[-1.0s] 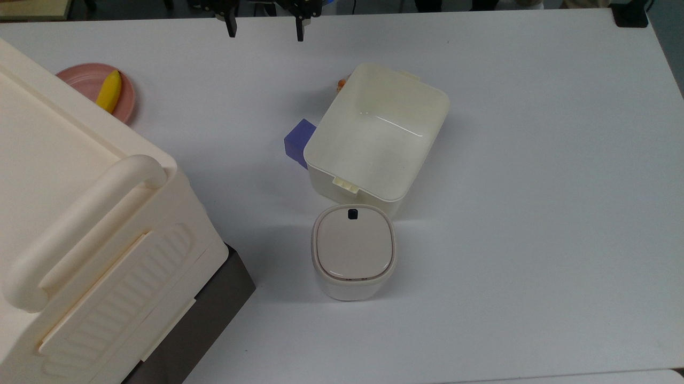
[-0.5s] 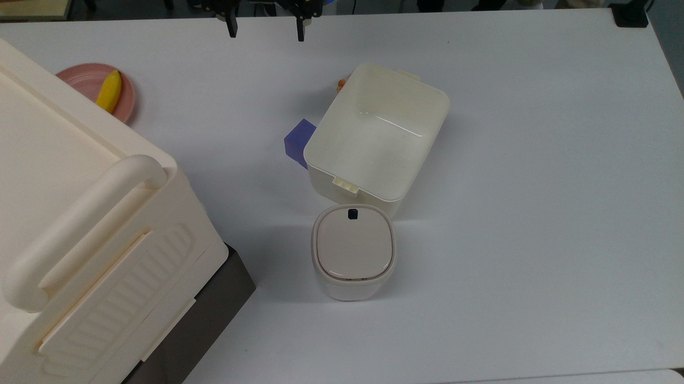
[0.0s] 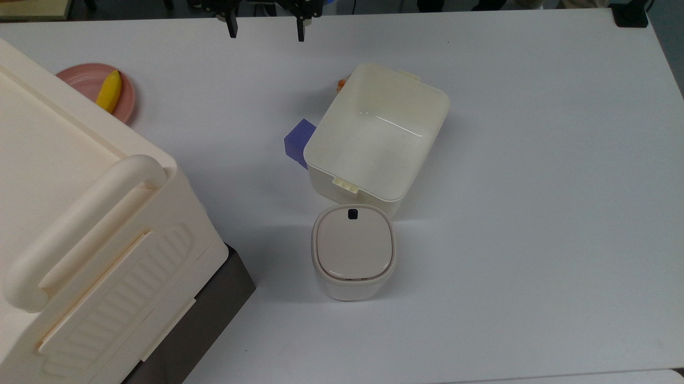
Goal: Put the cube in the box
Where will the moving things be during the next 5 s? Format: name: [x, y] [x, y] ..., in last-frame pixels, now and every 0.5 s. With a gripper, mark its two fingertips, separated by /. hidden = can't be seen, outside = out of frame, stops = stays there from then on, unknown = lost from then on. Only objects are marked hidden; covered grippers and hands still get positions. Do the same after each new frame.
gripper: [238, 33]/[298, 36] [245, 43]/[298, 26] [262, 79]/[296, 46] [282, 112]/[311, 78] [293, 131]/[318, 97] [290, 138]/[314, 104] [289, 148]/[311, 114] [285, 156]/[306, 122] [285, 159]/[306, 126] [288, 155]/[301, 136] [279, 153]/[294, 135]

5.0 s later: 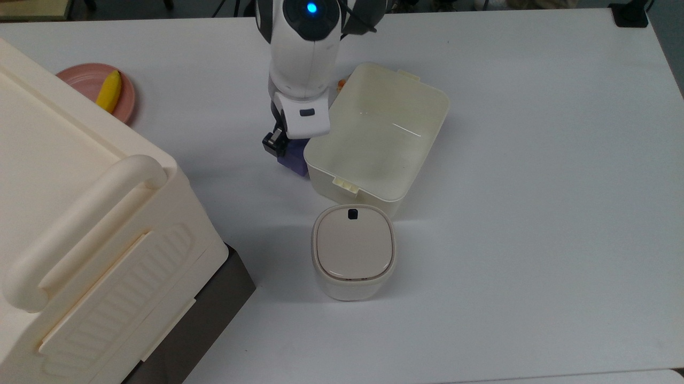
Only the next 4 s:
purple cube: [298, 151] [287, 124] [308, 118] [360, 118] [377, 146] [377, 161] stops
gripper: [281, 154]/[296, 136] [262, 121]/[283, 104] [284, 114]/[310, 100] [349, 110]/[371, 95] [352, 118]/[388, 90] [349, 115]/[391, 91] [277, 81]/[335, 86] [212, 11]/[271, 23] [234, 15]/[295, 25]

